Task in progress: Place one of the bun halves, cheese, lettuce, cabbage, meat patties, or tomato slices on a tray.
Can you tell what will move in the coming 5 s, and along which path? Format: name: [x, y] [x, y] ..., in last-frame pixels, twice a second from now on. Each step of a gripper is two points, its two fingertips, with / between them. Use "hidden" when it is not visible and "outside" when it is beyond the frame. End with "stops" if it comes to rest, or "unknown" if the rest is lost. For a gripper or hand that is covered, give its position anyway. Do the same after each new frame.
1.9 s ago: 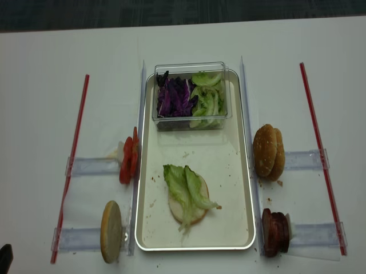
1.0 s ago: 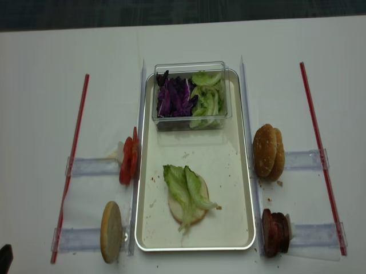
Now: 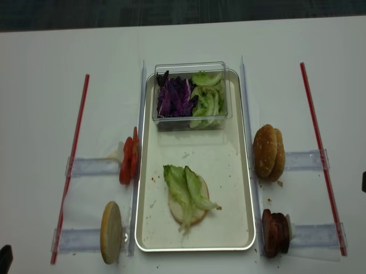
right gripper: outside outside outside [305, 204]/[334, 204] [285, 212]/[315, 212] [266, 220]/[295, 220] [251, 227]/[280, 227] [249, 228]/[278, 229] [250, 230]/[276, 230] [255, 230]/[274, 230] [261, 230]/[270, 230]

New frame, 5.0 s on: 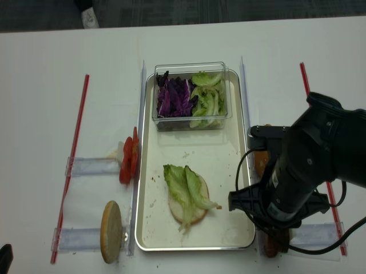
round meat slice: [267, 228] [267, 228] [267, 228] [267, 228] [264, 225] [251, 219] [229, 208] [198, 202] [183, 188] [184, 184] [183, 193]
right gripper: [261, 229]/[270, 229] [263, 230]/[270, 230] [263, 231]/[270, 231] [263, 230]/[270, 230] [261, 227]/[267, 228] [248, 218]/[254, 220] [226, 207]/[232, 210] [196, 199]/[201, 203] [181, 185]/[185, 189] [183, 179]/[186, 184] [182, 187]/[186, 192]

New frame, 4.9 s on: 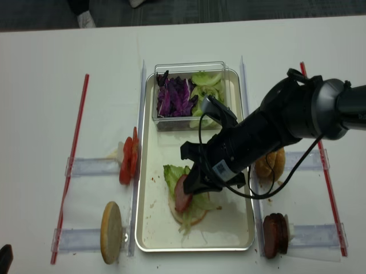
right gripper: [182, 187]/[186, 192] [182, 187]/[186, 192] [182, 186]/[188, 192] [179, 180]/[198, 187] [189, 167]/[208, 168] [210, 143]/[230, 143] [234, 115]/[255, 115] [259, 88]/[281, 88] [280, 75]/[303, 74] [301, 67]/[325, 67] outside

